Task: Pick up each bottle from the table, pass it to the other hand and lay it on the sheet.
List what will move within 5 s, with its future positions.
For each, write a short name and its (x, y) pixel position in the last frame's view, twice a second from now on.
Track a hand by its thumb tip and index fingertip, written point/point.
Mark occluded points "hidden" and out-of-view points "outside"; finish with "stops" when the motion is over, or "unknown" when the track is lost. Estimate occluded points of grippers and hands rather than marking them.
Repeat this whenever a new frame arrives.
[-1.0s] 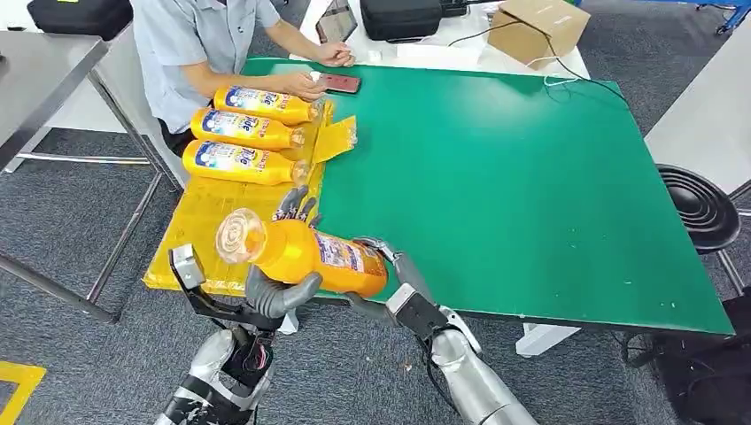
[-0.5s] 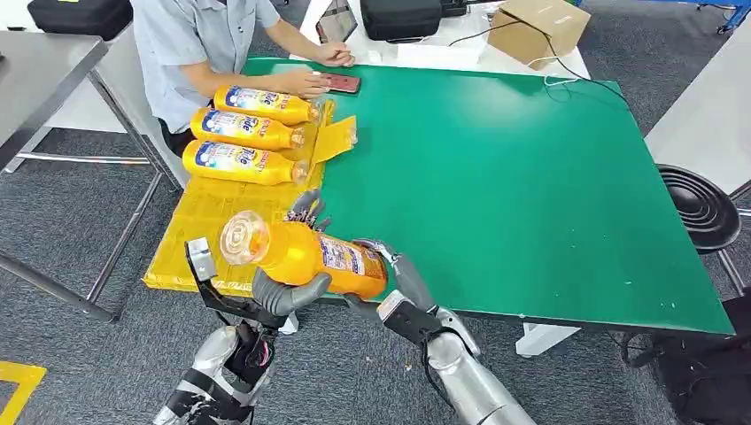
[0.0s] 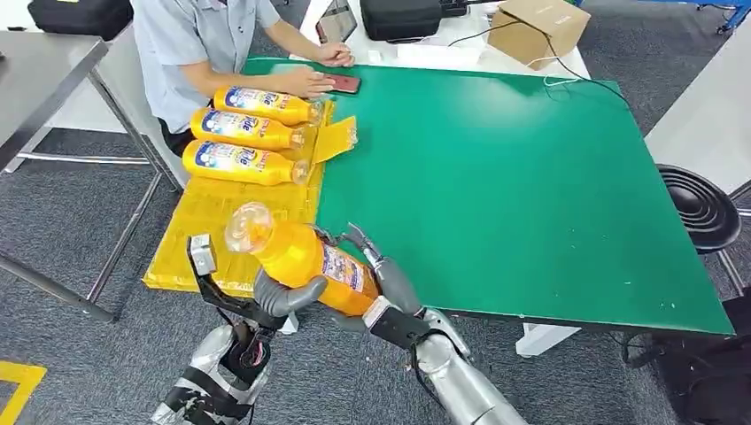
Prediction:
orange detergent bottle: (310, 262) (305, 259) (273, 182) (268, 166) (261, 218) (254, 228) (249, 234) stops
left robot hand: (324, 281)/(315, 228) (320, 277)/(312, 228) (293, 208)/(266, 157) (275, 190)/(273, 137) (272, 244)/(271, 195) (266, 251)/(266, 204) (284, 252)/(267, 207) (288, 205)/(264, 149) (269, 208)/(234, 145) (267, 264)/(213, 202) (285, 299)/(225, 231)
right robot hand: (336, 316)/(350, 224) (332, 308)/(345, 224) (347, 302)/(344, 220) (338, 302)/(327, 220) (325, 309)/(311, 228) (323, 310)/(310, 227) (323, 310)/(310, 226) (325, 311)/(313, 225) (351, 319)/(360, 220) (399, 333)/(462, 219) (421, 336)/(515, 235)
human hand on the left: (324, 74)/(336, 82) (329, 75)/(341, 85) (325, 74)/(337, 82) (231, 18)/(239, 27) (239, 28)/(248, 38) (247, 32)/(255, 41) (259, 30)/(267, 38) (270, 28)/(278, 38) (302, 24)/(310, 34) (319, 28)/(328, 37) (320, 32)/(330, 40)

